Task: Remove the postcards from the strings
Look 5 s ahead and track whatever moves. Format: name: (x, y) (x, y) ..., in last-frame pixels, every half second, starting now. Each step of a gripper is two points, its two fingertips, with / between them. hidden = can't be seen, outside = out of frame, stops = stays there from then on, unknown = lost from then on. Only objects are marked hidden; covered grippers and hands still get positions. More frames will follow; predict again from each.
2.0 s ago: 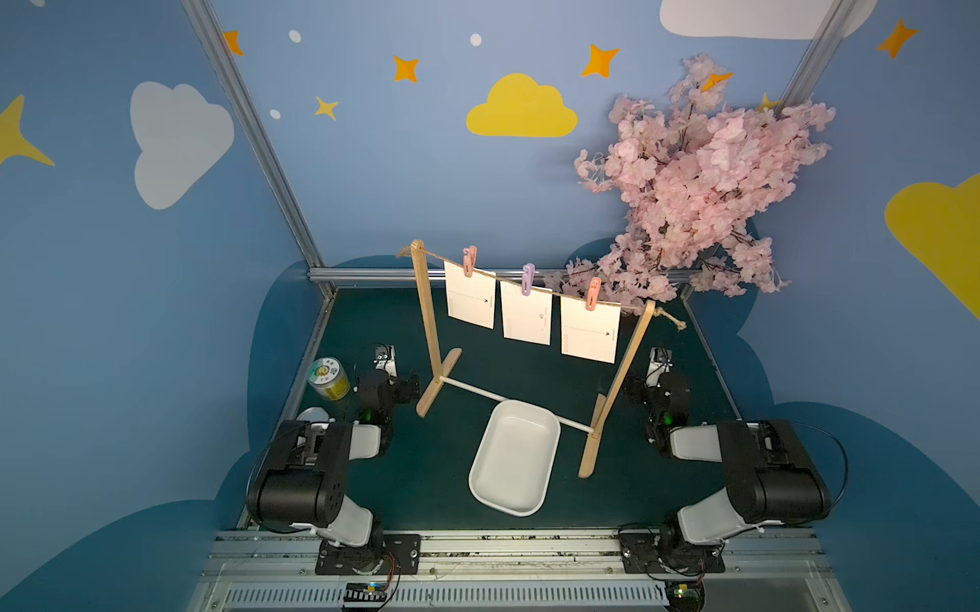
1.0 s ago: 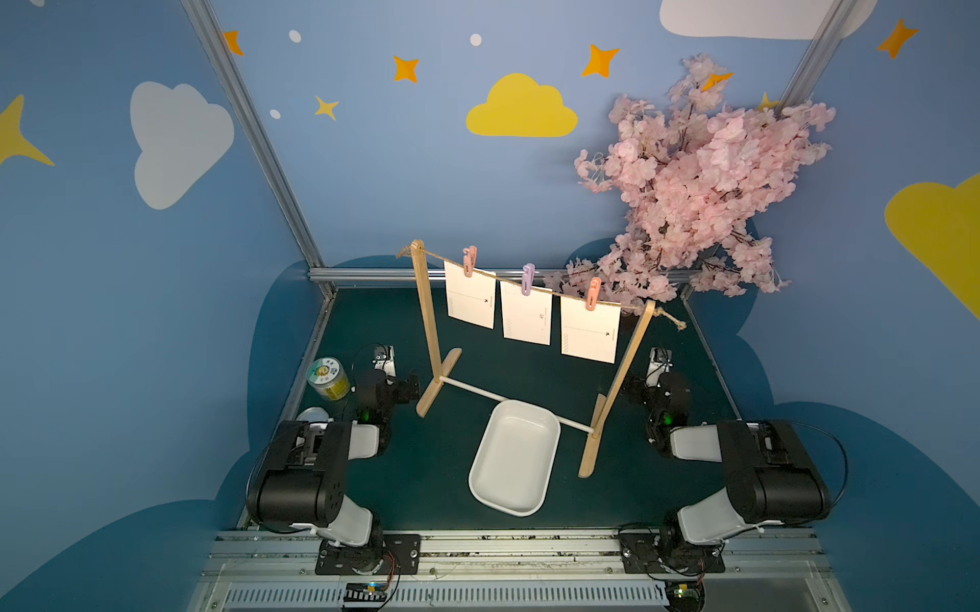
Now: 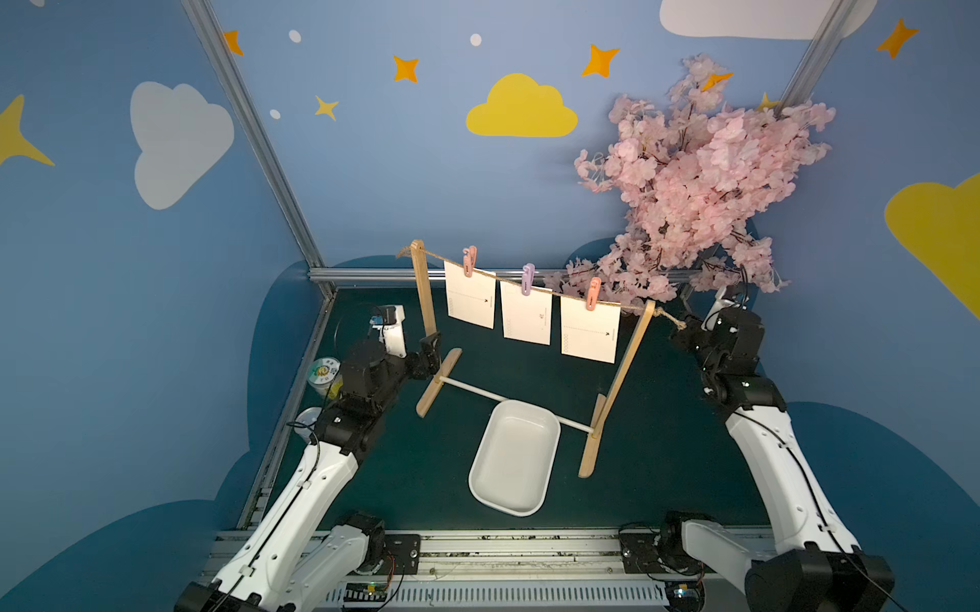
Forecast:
left gripper: (441, 349)/(436, 334) (503, 346)/(493, 334) (558, 345)/(545, 333) (587, 344)/(575, 335) (592, 337)/(583, 331) (594, 338)/(585, 333) (593, 339)/(585, 334) (589, 337)/(586, 335) (583, 338)/(582, 337) stops
right gripper: (675, 335)/(686, 317) (658, 291)/(679, 279) (631, 266)/(659, 256) (602, 270)/(631, 255) (599, 269)/(628, 252) (595, 269)/(623, 252) (594, 269)/(622, 252) (594, 269)/(622, 251) (590, 268)/(615, 249) (577, 282)/(595, 260) (572, 296)/(583, 270)

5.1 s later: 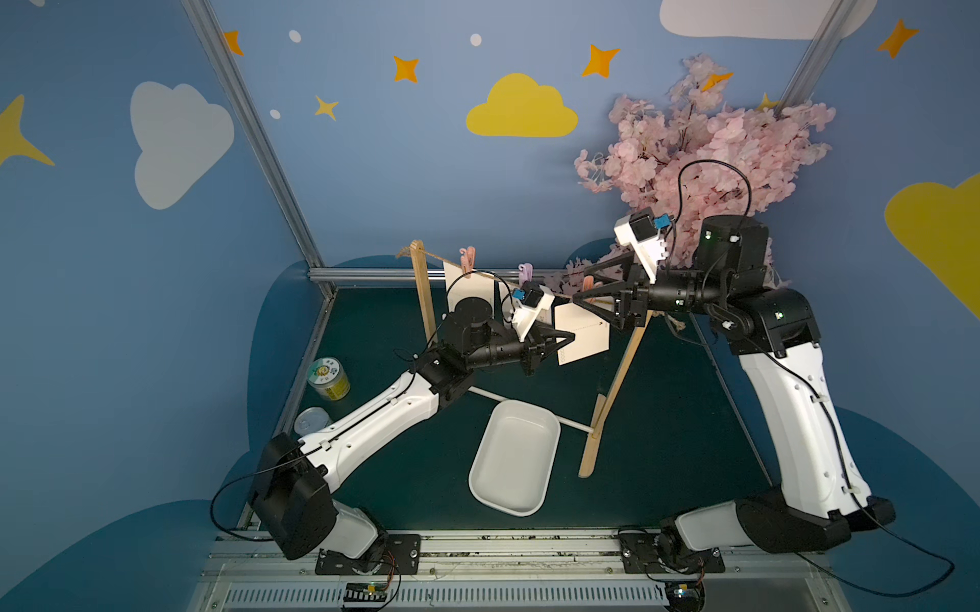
left gripper: (576, 337)/(574, 335) (576, 340)/(574, 338) (576, 343)/(574, 341) (578, 343)/(576, 341) (579, 341)/(577, 340) (579, 341)/(577, 340) (579, 344)/(577, 342) (579, 344)/(577, 343) (579, 345)/(577, 344) (578, 350)/(576, 348) (571, 358)/(570, 356)
right gripper: (571, 298)/(582, 271) (568, 298)/(579, 274) (565, 301)/(574, 277) (575, 298)/(582, 274) (577, 295)/(582, 272) (575, 294)/(581, 272) (572, 292)/(577, 272) (570, 291)/(572, 275) (567, 288)/(569, 278) (569, 283)/(571, 276) (582, 278)/(585, 271)

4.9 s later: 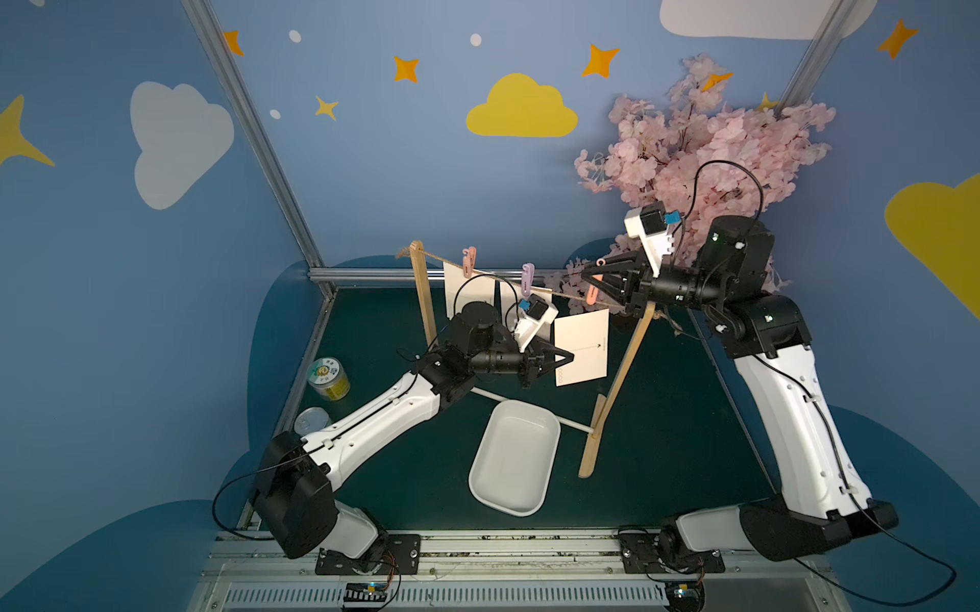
white postcard: (580, 347) (559, 355) (510, 369) (469, 404) (449, 424) (447, 439) (453, 448) stops
pink clothespin: (594, 286) (598, 300) (557, 384) (537, 431) (524, 450) (520, 455) (510, 451) stops
left gripper: (574, 356)/(573, 355) (554, 367)/(552, 364) (507, 384)/(505, 381) (469, 415)/(467, 412) (452, 434)/(450, 431) (447, 443)/(446, 440) (452, 449)/(455, 435) (457, 433)/(460, 417) (489, 381)/(493, 368) (514, 344)/(506, 338) (527, 330)/(516, 327)
right gripper: (582, 275)/(585, 269) (583, 292)/(586, 284) (541, 379)/(542, 372) (519, 424)/(520, 418) (509, 442)/(511, 437) (504, 448)/(506, 443) (507, 453)/(502, 444) (507, 430)/(505, 418) (518, 385)/(527, 362) (540, 348)/(552, 310) (543, 311)/(558, 272)

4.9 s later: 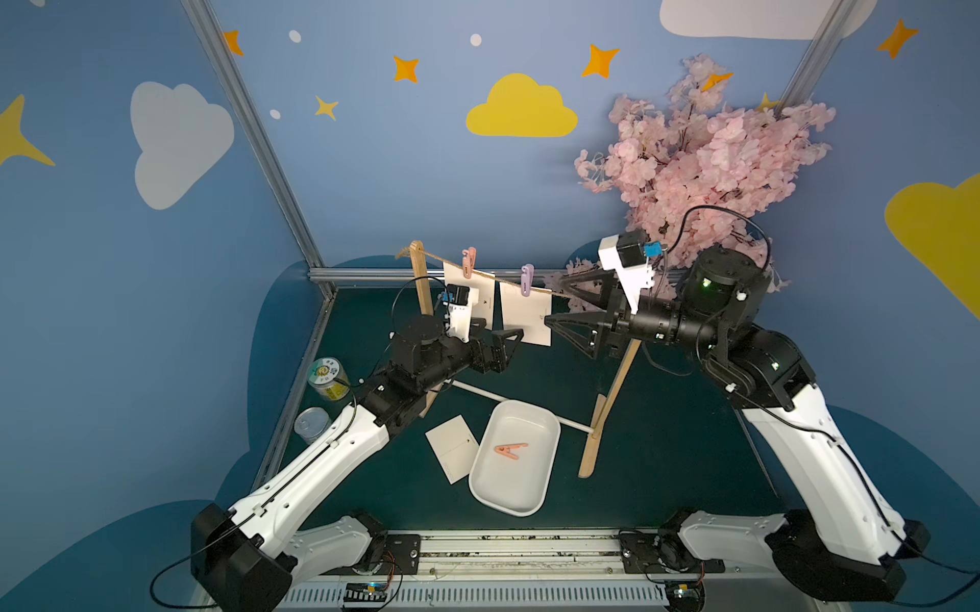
left gripper: (524, 332)/(513, 329) (536, 326)/(524, 323) (542, 328)/(531, 325) stops
right gripper: (544, 321)/(559, 282) (541, 282)/(556, 248) (541, 265)/(553, 235) (536, 250)/(547, 224) (527, 247)/(538, 223) (524, 250)/(531, 228) (520, 257)/(524, 235) (516, 265)/(518, 244) (511, 271)/(513, 251) (508, 276)/(508, 259) (507, 276)/(507, 264)

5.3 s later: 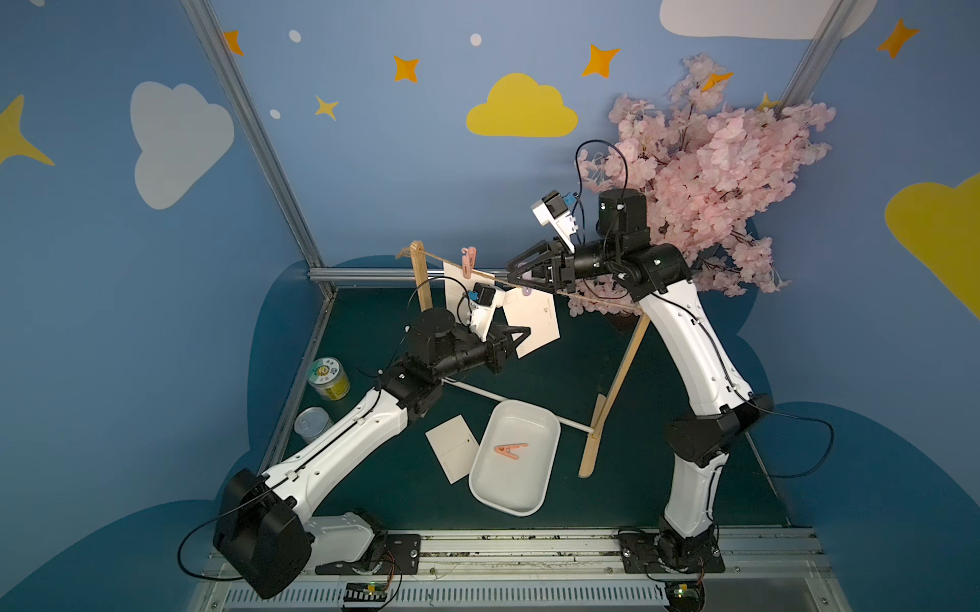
white postcard: (530, 320) (530, 320) (530, 321) (529, 322) (528, 325) (526, 328) (524, 329) (521, 329) (520, 332) (517, 334) (513, 336)
purple clothespin: (527, 280) (525, 282) (524, 281) (521, 281) (518, 283) (521, 277) (521, 269) (521, 259) stops
left gripper: (531, 330)/(530, 329) (531, 330)/(530, 329) (531, 331)/(530, 330) (530, 334)/(528, 332) (528, 337)/(527, 336) (527, 340)/(526, 339) (525, 342)/(524, 340) (524, 343)/(522, 341) (522, 346)/(520, 344) (519, 349)/(518, 347) (516, 351)/(514, 350)
right gripper: (507, 275)/(507, 266) (505, 275)/(507, 268) (504, 275)/(506, 269) (501, 276)/(503, 270) (497, 278)/(498, 272) (501, 272)/(503, 266) (502, 263)/(504, 257) (501, 252)/(504, 246) stops

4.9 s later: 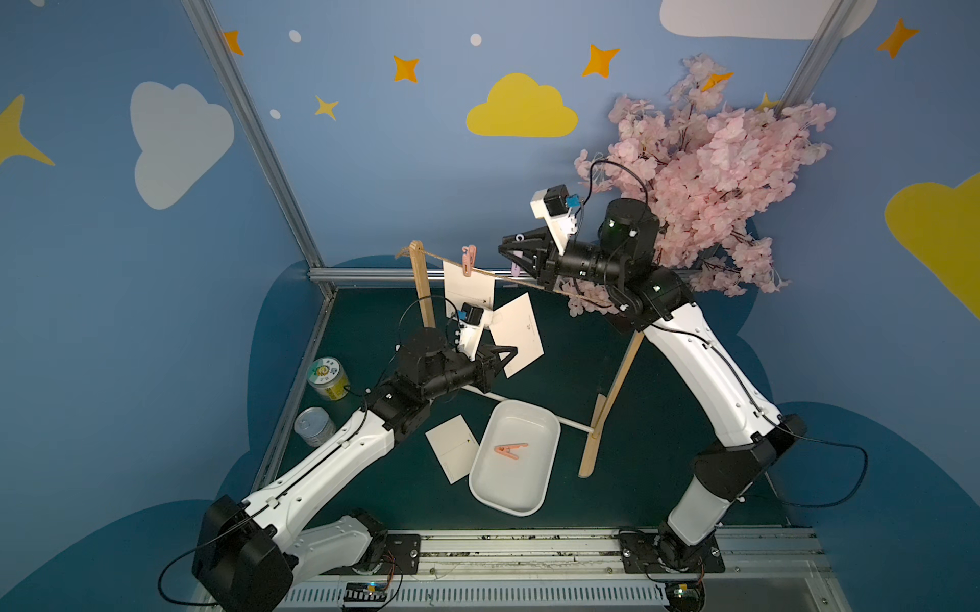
white postcard: (514, 335) (500, 345) (475, 376) (460, 420) (451, 457) (461, 465) stops
purple clothespin: (518, 257) (535, 280) (533, 355) (519, 411) (506, 457) (504, 464) (505, 476) stops
left gripper: (518, 350)/(516, 349) (503, 358)/(501, 357) (478, 388)/(477, 385) (464, 424)/(463, 421) (453, 454)/(452, 449) (453, 461)/(456, 445) (458, 424)/(459, 409) (460, 366)/(456, 354) (460, 309)/(452, 304) (470, 293)/(458, 292) (475, 286)/(464, 283)
right gripper: (498, 249)/(501, 243) (514, 275)/(517, 268) (511, 351)/(513, 343) (498, 408)/(501, 401) (490, 454)/(492, 447) (499, 459)/(496, 448) (498, 428)/(493, 417) (499, 377)/(500, 354) (507, 316)/(517, 277) (510, 275)/(519, 246) (505, 246)/(511, 223)

